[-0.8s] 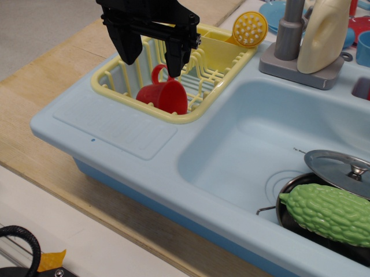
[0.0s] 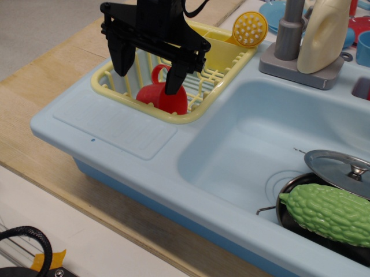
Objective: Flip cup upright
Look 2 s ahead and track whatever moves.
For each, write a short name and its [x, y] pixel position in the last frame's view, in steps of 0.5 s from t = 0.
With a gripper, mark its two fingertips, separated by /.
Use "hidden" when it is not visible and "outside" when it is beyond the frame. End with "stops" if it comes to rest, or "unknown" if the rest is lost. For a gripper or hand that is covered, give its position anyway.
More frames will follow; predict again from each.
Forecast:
red plastic cup: [163, 96] [163, 96] [163, 96] [170, 94] [175, 92]
black robot gripper: [121, 76]/[170, 95] [129, 87]/[175, 106] [136, 94]/[165, 106] [143, 92]/[158, 98] [146, 89]/[157, 91]

